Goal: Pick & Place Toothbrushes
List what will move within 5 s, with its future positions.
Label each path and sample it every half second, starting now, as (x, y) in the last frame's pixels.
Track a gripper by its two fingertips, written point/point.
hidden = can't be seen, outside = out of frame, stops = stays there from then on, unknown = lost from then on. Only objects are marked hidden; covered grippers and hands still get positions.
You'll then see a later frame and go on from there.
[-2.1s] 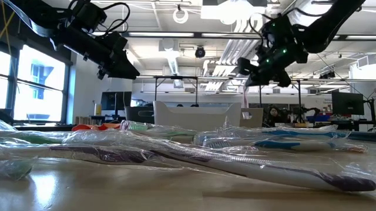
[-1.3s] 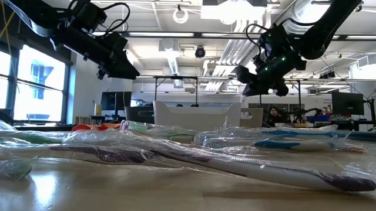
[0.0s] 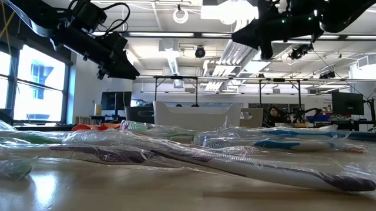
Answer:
robot's right gripper: (232, 36)/(233, 39) (232, 36)/(233, 39) (229, 30)/(229, 33) (229, 31)/(229, 32) (247, 67)/(247, 68) (249, 81)/(248, 82) (260, 83)/(256, 88) (266, 90)/(263, 94) (272, 120)/(270, 122) (276, 133)/(274, 134) (275, 133)/(272, 133)

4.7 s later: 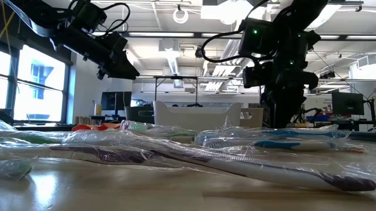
blue and white wrapped toothbrush: (247, 137) (247, 137) (247, 137) (248, 135) (248, 133) (249, 131) (233, 115) (220, 100) (211, 88) (206, 74) (214, 56)
robot's right gripper: (276, 133)/(273, 134) (274, 133)/(271, 133) (273, 133)/(271, 133) (273, 140)/(270, 140) (274, 142)/(272, 142) (278, 140)/(277, 140) (262, 127)/(261, 127) (247, 107)/(246, 108) (234, 92)/(233, 92) (234, 86)/(234, 87) (240, 52)/(240, 53)

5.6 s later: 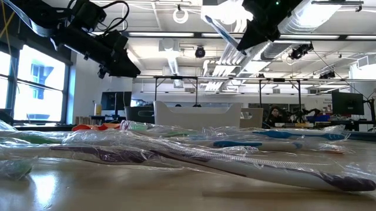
blue and white wrapped toothbrush: (225, 35) (203, 35) (188, 45) (191, 68) (197, 82) (197, 92) (198, 105) (198, 110) (200, 114) hidden hidden
robot's right gripper: (238, 49)/(239, 50) (215, 46)/(216, 47) (199, 61)/(199, 61) (217, 81)/(217, 81) (220, 89)/(220, 90) (220, 109)/(220, 109) (221, 114)/(221, 115) (223, 117)/(223, 117) (223, 117)/(224, 118) (221, 112)/(222, 114) (223, 107)/(224, 107)

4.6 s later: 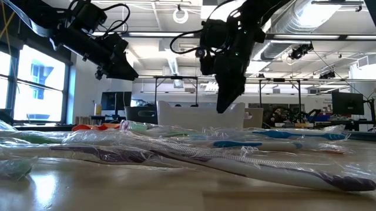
robot's right gripper: (219, 109)/(221, 111) (223, 107)/(223, 107) (220, 106)/(220, 106) (211, 100)/(211, 100) (210, 65)/(210, 65) (232, 50)/(232, 50) (244, 46)/(244, 46) (244, 46)/(244, 46) (242, 40)/(242, 40) (241, 30)/(241, 30) (260, 68)/(260, 68)

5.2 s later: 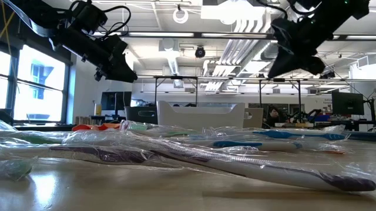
white plastic bin: (200, 120) (200, 120) (200, 120) (200, 120) (200, 120) (200, 120) (200, 120) (198, 120) (194, 120) stops
turquoise wrapped toothbrush: (276, 135) (276, 135) (276, 135) (276, 135) (276, 135) (276, 135) (278, 135) (281, 135) (284, 135) (287, 136) (289, 136)
robot's right gripper: (270, 78)/(270, 78) (274, 82)/(274, 82) (253, 86)/(253, 86) (247, 92)/(247, 92) (249, 99)/(248, 98) (256, 128)/(253, 126) (261, 140)/(256, 137) (271, 142)/(267, 140) (272, 142)/(271, 142) (272, 142)/(272, 142) (255, 109)/(255, 109)

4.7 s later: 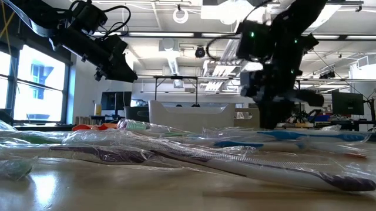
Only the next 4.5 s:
green and white wrapped toothbrush: hidden (244, 101) hidden hidden hidden hidden hidden (248, 120) (238, 79) (235, 55)
robot's left gripper: (133, 81)/(137, 78) (134, 81)/(138, 78) (135, 83)/(138, 79) (134, 84)/(136, 80) (134, 84)/(136, 81) (133, 85)/(136, 81) (133, 85)/(136, 81) (133, 85)/(136, 81) (133, 85)/(136, 81) (133, 96)/(135, 92)
robot's right gripper: (264, 133)/(264, 133) (253, 86)/(253, 86) (269, 84)/(269, 84) (266, 105)/(266, 105) (276, 131)/(270, 128) (277, 143)/(270, 142) (271, 143)/(271, 143) (269, 132)/(269, 132) (252, 88)/(252, 88) (247, 65)/(247, 65)

